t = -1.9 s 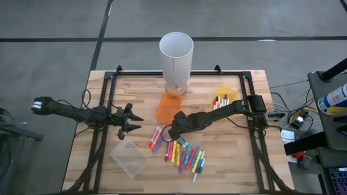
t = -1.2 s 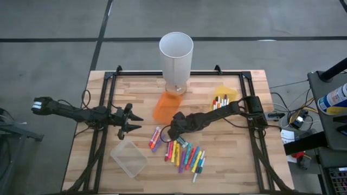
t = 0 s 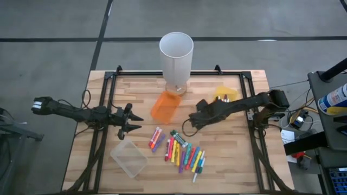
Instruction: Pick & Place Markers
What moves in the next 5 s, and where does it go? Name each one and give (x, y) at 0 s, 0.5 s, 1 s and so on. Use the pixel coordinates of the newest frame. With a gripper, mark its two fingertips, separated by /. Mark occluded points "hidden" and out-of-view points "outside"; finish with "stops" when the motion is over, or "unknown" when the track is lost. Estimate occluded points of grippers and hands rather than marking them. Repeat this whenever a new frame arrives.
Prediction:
robot's right gripper: (207, 113)/(208, 112) (223, 108)/(224, 107) (228, 107)/(230, 106) (222, 107)/(226, 104) (213, 122)/(214, 118) (202, 147)/(202, 144) (203, 162)/(201, 157) (205, 168)/(202, 162) (205, 169)/(202, 162) (205, 166)/(203, 162) (205, 163)/(205, 162)

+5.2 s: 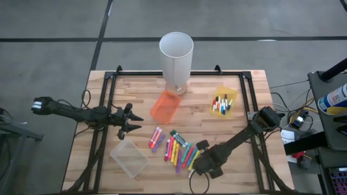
white marker with green cap: hidden hidden hidden (209, 126) hidden hidden hidden hidden hidden (222, 101) (222, 101)
robot's right gripper: (206, 160)/(206, 159) (207, 156)/(207, 154) (207, 144)/(206, 143) (211, 124)/(211, 123) (219, 111)/(220, 110) (224, 104)/(225, 103) (225, 99)/(226, 99) (223, 99)/(226, 96) (215, 105)/(217, 100) (209, 116)/(210, 112) (204, 139)/(203, 135)

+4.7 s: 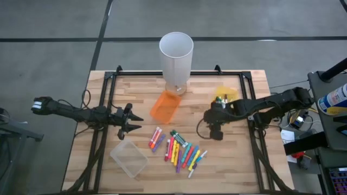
white marker with light blue cap: (201, 157) (201, 157) (201, 157) (201, 157) (201, 157) (201, 157) (201, 157) (201, 157) hidden (207, 121) hidden
purple marker: (179, 161) (179, 161) (179, 161) (179, 161) (179, 161) (179, 161) (179, 161) (176, 161) (172, 160) stops
robot's right gripper: (207, 127)/(207, 123) (204, 146)/(203, 142) (200, 157)/(199, 152) (203, 160)/(201, 152) (209, 159)/(206, 151) (208, 158)/(206, 150) (205, 157)/(203, 151) (205, 154)/(204, 153) (208, 141)/(208, 141) (216, 117)/(216, 116) (228, 106)/(229, 106)

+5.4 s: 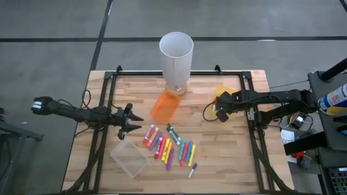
white marker with purple cap: (192, 171) (192, 171) (192, 171) (192, 171) (192, 171) (192, 171) (192, 171) (192, 171) (192, 170) hidden (191, 159)
robot's right gripper: (227, 107)/(228, 107) (224, 107)/(226, 105) (223, 108)/(227, 104) (217, 110)/(220, 106) (205, 127)/(205, 121) (198, 148)/(196, 143) (195, 161)/(193, 155) (196, 168)/(194, 164) (196, 168)/(194, 165) (195, 167)/(195, 166) (194, 159)/(194, 159)

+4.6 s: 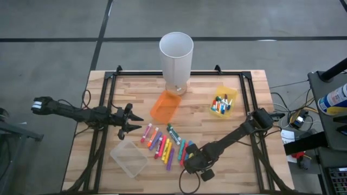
white marker with purple cap: hidden (191, 159) (197, 138) (210, 120) (216, 110) (219, 104) (218, 105) (217, 106) hidden (217, 107) (217, 107)
robot's right gripper: (196, 167)/(195, 166) (194, 156)/(194, 155) (202, 136)/(202, 135) (213, 121)/(213, 120) (227, 108)/(227, 108) (229, 106)/(229, 106) (226, 105)/(227, 103) (221, 109)/(226, 105) (209, 122)/(211, 118) (209, 133)/(209, 133) (220, 129)/(220, 129)

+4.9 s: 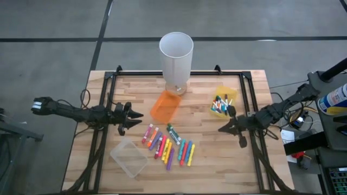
pink marker with white label: (147, 133) (147, 133) (147, 133) (147, 133) (147, 133) (146, 132) (145, 131) (148, 125) (156, 110) (159, 107) (160, 108)
robot's left gripper: (143, 116)/(142, 121) (144, 115)/(143, 119) (147, 113)/(149, 116) (145, 122)/(149, 125) (146, 128)/(151, 132) (146, 130)/(151, 133) (148, 131)/(150, 132) (151, 125)/(153, 126) (161, 105)/(162, 107) stops

